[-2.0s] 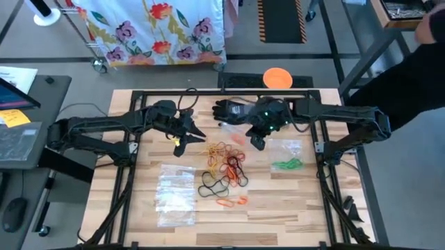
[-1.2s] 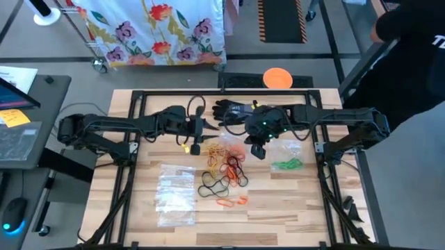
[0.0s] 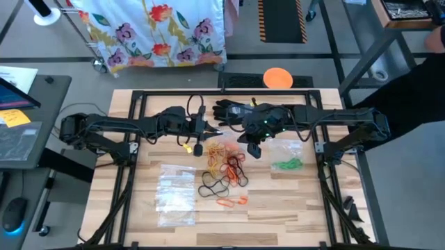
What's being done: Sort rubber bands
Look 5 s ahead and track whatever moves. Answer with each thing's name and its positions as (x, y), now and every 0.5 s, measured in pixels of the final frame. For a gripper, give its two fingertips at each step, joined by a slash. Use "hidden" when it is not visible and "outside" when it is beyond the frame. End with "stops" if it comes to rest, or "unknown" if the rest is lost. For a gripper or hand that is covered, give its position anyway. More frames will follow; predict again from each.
clear plastic zip bag: (228, 142) (231, 135) (229, 134) (228, 134) (229, 131) (241, 121) (247, 119) (249, 119) (245, 121) (244, 125) (242, 136)
orange rubber band: (232, 147) (232, 137) (229, 137) (225, 137) (226, 135) (242, 122) (248, 121) (249, 122) (248, 124) (246, 129) (241, 140)
orange rubber band: (242, 200) (242, 200) (242, 200) (242, 200) (242, 200) (242, 200) (242, 200) (242, 200) (242, 200) (240, 195) (235, 184)
robot's left gripper: (223, 134)/(223, 134) (223, 133)/(223, 133) (224, 137)/(224, 137) (223, 138)/(223, 142) (220, 123)/(222, 139) (220, 132)/(221, 147) (233, 158)/(231, 171) (242, 185)/(237, 196) (247, 199)/(243, 209) (240, 200)/(239, 201) (241, 186)/(241, 187)
robot's right gripper: (238, 140)/(238, 139) (244, 136)/(249, 130) (247, 136)/(247, 135) (238, 130)/(238, 130) (248, 127)/(248, 127) (258, 120)/(259, 120) (265, 118)/(265, 118) (266, 120)/(266, 120) (263, 123)/(263, 123) (261, 118)/(261, 118) (260, 129)/(260, 129)

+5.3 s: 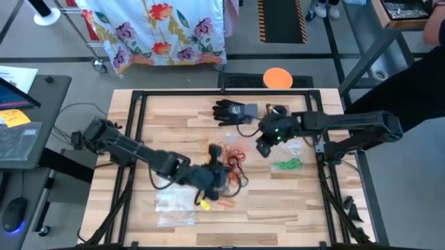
clear plastic zip bag: (240, 142) (234, 153) (234, 152) (234, 150) (233, 149) (238, 144) (241, 139) (240, 144) (240, 146) (240, 146) (237, 151)
orange rubber band: (238, 147) (233, 158) (233, 158) (232, 156) (231, 155) (234, 148) (238, 142) (237, 147) (236, 149) (236, 149) (235, 154)
orange rubber band: (232, 177) (234, 154) (235, 156) (234, 155) (233, 155) (236, 148) (239, 142) (238, 147) (238, 149) (238, 149) (236, 154)
orange rubber band: (225, 203) (225, 203) (225, 203) (225, 203) (225, 203) (225, 203) (225, 203) (225, 203) hidden (232, 205) (234, 189)
robot's left gripper: (233, 167)/(233, 167) (238, 152)/(238, 152) (234, 149)/(234, 149) (234, 146)/(234, 152) (228, 138)/(229, 146) (216, 160)/(215, 168) (227, 203)/(224, 209) (234, 197)/(232, 204) (230, 198)/(230, 198) (236, 207)/(236, 207) (241, 161)/(241, 161)
robot's right gripper: (255, 143)/(255, 143) (244, 154)/(244, 154) (243, 152)/(243, 152) (243, 151)/(243, 151) (246, 147)/(246, 147) (258, 135)/(258, 135) (257, 139)/(257, 139) (257, 144)/(257, 144) (257, 146)/(257, 146) (257, 147)/(257, 147) (246, 163)/(246, 163)

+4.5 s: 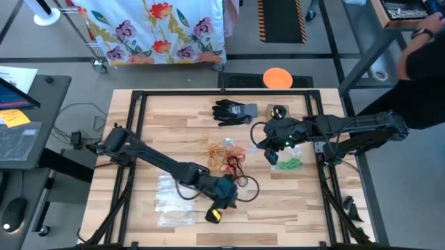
clear plastic zip bag: (240, 146) (237, 151) (235, 156) (232, 159) (232, 161) (233, 158) (243, 147) (246, 145) (245, 147) (245, 149) (237, 162)
orange rubber band: (236, 149) (235, 154) (234, 158) (232, 161) (233, 163) (232, 160) (241, 149) (244, 146) (244, 148) (243, 150) (237, 164)
orange rubber band: (238, 149) (236, 154) (235, 158) (234, 160) (234, 162) (234, 159) (243, 148) (246, 145) (245, 147) (244, 149) (238, 163)
orange rubber band: (232, 205) (234, 189) (235, 173) (235, 162) (235, 162) (234, 158) (244, 147) (247, 144) (246, 146) (245, 149) (238, 162)
orange rubber band: hidden hidden hidden (233, 178) (233, 178) (233, 178) (233, 178) hidden hidden (234, 195) (236, 178)
robot's left gripper: (236, 207)/(236, 207) (241, 161)/(241, 161) (240, 159)/(240, 159) (239, 163)/(239, 163) (236, 157)/(236, 159) (228, 155)/(228, 162) (229, 184)/(229, 189) (237, 183)/(237, 188) (231, 185)/(231, 185) (236, 193)/(236, 193) (238, 163)/(238, 163)
robot's right gripper: (257, 147)/(257, 147) (246, 163)/(246, 163) (246, 164)/(246, 164) (242, 162)/(242, 162) (243, 162)/(243, 162) (246, 158)/(246, 158) (263, 145)/(263, 145) (262, 146)/(262, 146) (262, 147)/(262, 147) (260, 152)/(260, 152) (243, 168)/(243, 168)

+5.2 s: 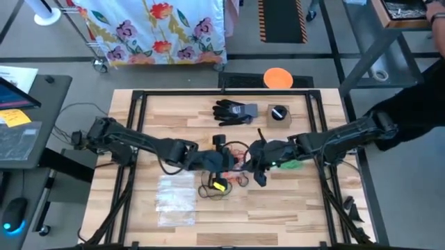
clear plastic zip bag: (234, 167) (233, 163) (233, 165) (234, 165) (241, 175) (248, 185) stops
orange rubber band: (234, 169) (234, 166) (234, 167) (235, 166) (238, 171) (242, 175) stops
orange rubber band: (236, 169) (236, 165) (236, 167) (236, 165) (240, 170) (243, 174) stops
orange rubber band: (236, 167) (236, 164) (236, 166) (236, 165) (240, 169) (243, 174) stops
orange rubber band: (236, 172) (235, 174) (236, 169) (236, 167) (238, 172) (241, 176) stops
robot's left gripper: (237, 162)/(237, 162) (236, 167)/(236, 167) (234, 168)/(234, 168) (232, 163)/(232, 165) (235, 157)/(235, 165) (210, 156)/(212, 163) (210, 171)/(212, 177) (220, 197)/(219, 204) (223, 200)/(221, 207) (225, 192)/(224, 199) (224, 192)/(223, 198)
robot's right gripper: (241, 168)/(241, 168) (240, 160)/(240, 160) (240, 162)/(240, 162) (240, 163)/(240, 163) (241, 161)/(241, 161) (241, 161)/(241, 161) (241, 162)/(241, 161) (256, 168)/(256, 167) (269, 189)/(271, 184) (260, 207)/(263, 195) (262, 202)/(264, 193)

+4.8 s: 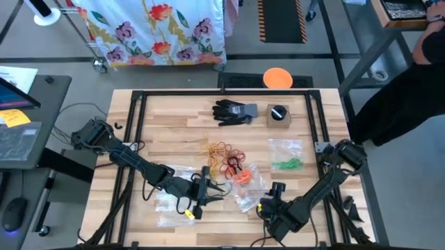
clear plastic zip bag: (249, 187) (247, 187) (244, 180) (241, 174) (232, 178) (223, 183) (220, 183) (219, 181) (218, 179) (217, 176) (219, 173)
orange rubber band: (243, 176) (241, 175) (242, 172) (242, 169) (232, 178) (222, 186) (220, 186) (220, 183) (220, 181) (222, 177) (226, 174)
orange rubber band: (243, 176) (242, 174) (242, 172) (243, 169) (233, 178) (223, 186) (221, 186) (221, 183) (220, 181) (222, 177) (226, 174)
orange rubber band: (244, 174) (243, 174) (243, 171) (243, 169) (234, 177) (224, 185) (222, 185) (221, 182) (221, 180) (223, 176) (227, 173)
orange rubber band: (241, 178) (240, 176) (240, 173) (241, 170) (231, 178) (222, 187) (220, 186) (219, 184) (219, 181) (221, 177) (225, 174)
robot's left gripper: (224, 192)/(223, 198) (224, 192)/(223, 198) (224, 192)/(223, 198) (223, 194)/(222, 201) (219, 177)/(218, 184) (225, 177)/(225, 183) (226, 176)/(225, 182) (223, 175)/(223, 181) (221, 172)/(221, 178) stops
robot's right gripper: (263, 204)/(265, 194) (260, 199)/(262, 191) (258, 193)/(259, 187) (253, 179)/(253, 179) (240, 188)/(240, 188) (233, 183)/(233, 183) (230, 180)/(230, 180) (225, 180)/(225, 180) (225, 183)/(225, 183) (224, 179)/(226, 173) (236, 178)/(240, 169)

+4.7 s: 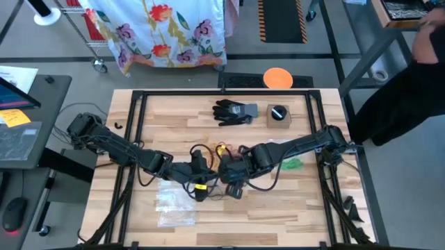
clear plastic zip bag: (216, 174) (222, 172) (227, 171) (232, 169) (247, 153) (250, 142) stops
orange rubber band: (222, 175) (228, 173) (233, 171) (238, 169) (250, 152) (249, 144) stops
orange rubber band: (223, 175) (228, 173) (233, 171) (238, 169) (251, 152) (250, 144) stops
orange rubber band: (224, 174) (229, 172) (234, 170) (239, 168) (252, 151) (251, 143) stops
orange rubber band: (222, 176) (227, 174) (232, 172) (237, 169) (250, 153) (248, 144) stops
black rubber band: hidden hidden hidden (238, 172) (238, 172) (238, 172) (238, 172) (238, 174) (245, 182) stops
red rubber band: hidden hidden hidden (232, 170) (232, 170) (232, 170) hidden hidden (241, 184) (242, 182) (240, 191)
robot's left gripper: (220, 175)/(220, 175) (220, 175)/(220, 175) (222, 177)/(222, 180) (206, 154)/(208, 163) (211, 157)/(213, 165) (239, 173)/(239, 181) (238, 173)/(237, 181) (235, 177)/(234, 182) (246, 183)/(246, 183) (243, 169)/(243, 169) (239, 180)/(239, 180)
robot's right gripper: (231, 179)/(234, 170) (238, 176)/(240, 170) (233, 174)/(233, 174) (249, 161)/(249, 161) (261, 149)/(261, 149) (262, 143)/(262, 143) stops

